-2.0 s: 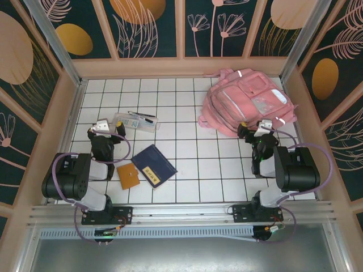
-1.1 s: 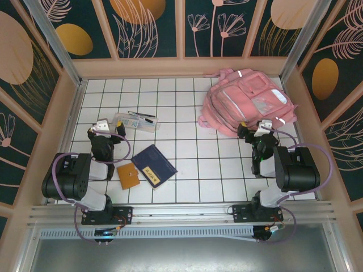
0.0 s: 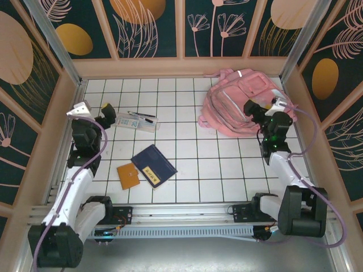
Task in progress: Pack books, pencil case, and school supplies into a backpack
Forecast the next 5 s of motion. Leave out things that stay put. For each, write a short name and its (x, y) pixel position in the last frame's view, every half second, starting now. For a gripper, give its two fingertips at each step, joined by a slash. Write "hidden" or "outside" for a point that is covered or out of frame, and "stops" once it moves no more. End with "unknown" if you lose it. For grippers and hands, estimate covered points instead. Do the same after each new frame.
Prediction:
pink backpack: (247, 103) (248, 103) (246, 104) (225, 111) (222, 112) (224, 112) (226, 111) (226, 111) (226, 109) stops
robot's left gripper: (87, 112)/(107, 104) (117, 135)/(132, 129) (134, 142)/(148, 137) (159, 145)/(174, 139) (173, 139)/(187, 131) (178, 132)/(189, 126) (184, 126)/(186, 125) (185, 125)/(187, 124) (187, 119)/(188, 118) (190, 109)/(192, 108) (191, 109)/(192, 108)
robot's right gripper: (249, 100)/(265, 103) (210, 111)/(223, 109) (207, 111)/(207, 111) (185, 114)/(190, 114) (235, 137)/(245, 142) (230, 140)/(240, 143) (223, 145)/(230, 145) (228, 145)/(235, 145) (224, 142)/(232, 144) (229, 140)/(229, 140) (220, 140)/(220, 140)

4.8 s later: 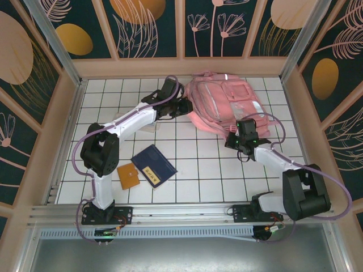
pink backpack: (227, 106) (227, 109) (231, 122) (230, 122) (229, 122) (228, 122) (228, 122) (228, 123) stops
robot's left gripper: (190, 109)/(192, 108) (190, 114)/(192, 114) (188, 128)/(194, 126) (183, 141)/(193, 141) (185, 153)/(194, 160) (194, 147)/(198, 159) (195, 142)/(201, 153) (198, 142)/(199, 144) (197, 147)/(197, 147) (197, 147)/(197, 147) (195, 144)/(195, 144)
robot's right gripper: (228, 138)/(228, 138) (203, 138)/(203, 138) (190, 149)/(194, 148) (202, 141)/(211, 135) (207, 157)/(210, 147) (209, 148)/(209, 148) (210, 146)/(210, 146) (209, 147)/(209, 147) (207, 155)/(210, 143) (206, 150)/(206, 149) (207, 149)/(207, 148)

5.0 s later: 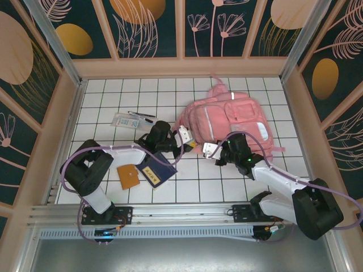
robot's left gripper: (195, 144)/(195, 144) (196, 140)/(196, 140) (192, 126)/(192, 133) (196, 136)/(195, 143) (204, 134)/(209, 139) (203, 148)/(211, 150) (203, 152)/(210, 154) (201, 154)/(207, 156) (203, 147)/(203, 147) (192, 139)/(192, 139) (199, 130)/(199, 130)
robot's right gripper: (207, 149)/(207, 148) (207, 148)/(207, 148) (211, 154)/(211, 153) (209, 161)/(211, 148) (229, 123)/(246, 128) (234, 125)/(244, 131) (233, 125)/(242, 131) (232, 128)/(242, 133) (231, 126)/(244, 131) (209, 133)/(222, 132) (198, 152)/(203, 142)

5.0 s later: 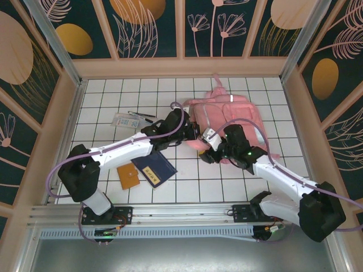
robot's left gripper: (199, 130)/(199, 130) (195, 126)/(195, 126) (190, 129)/(190, 129) (166, 133)/(166, 133) (172, 126)/(175, 124) (188, 147)/(192, 154) (193, 151)/(196, 159) (194, 151)/(197, 157) (190, 153)/(192, 156) (190, 153)/(194, 160) (194, 154)/(196, 158)
robot's right gripper: (198, 152)/(203, 142) (202, 140)/(202, 140) (200, 144)/(200, 143) (199, 155)/(199, 155) (202, 158)/(202, 157) stops

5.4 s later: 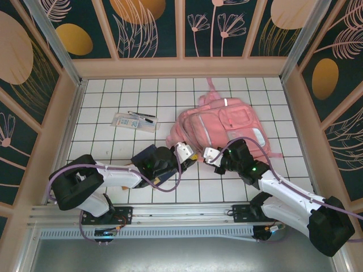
robot's left gripper: (195, 151)/(197, 155) (196, 152)/(196, 152) (186, 149)/(186, 149) (184, 146)/(185, 152) (194, 157)/(195, 164) (193, 161)/(195, 167) (197, 157)/(200, 162) (195, 159)/(195, 159) (178, 145)/(178, 145) (187, 156)/(188, 162) (195, 157)/(198, 164)

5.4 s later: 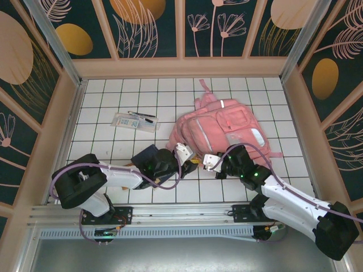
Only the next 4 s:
robot's left gripper: (197, 157)/(199, 161) (194, 158)/(194, 158) (191, 158)/(191, 158) (197, 160)/(197, 160) (195, 157)/(195, 157) (178, 140)/(178, 140) (184, 141)/(185, 150) (188, 153)/(185, 162) (193, 166)/(193, 166)
robot's right gripper: (204, 162)/(204, 161) (204, 163)/(204, 162) (194, 163)/(197, 150) (200, 164)/(202, 154) (202, 161)/(202, 160) (204, 167)/(204, 166) (209, 170)/(211, 157) (220, 146)/(231, 152) (232, 149)/(236, 151)

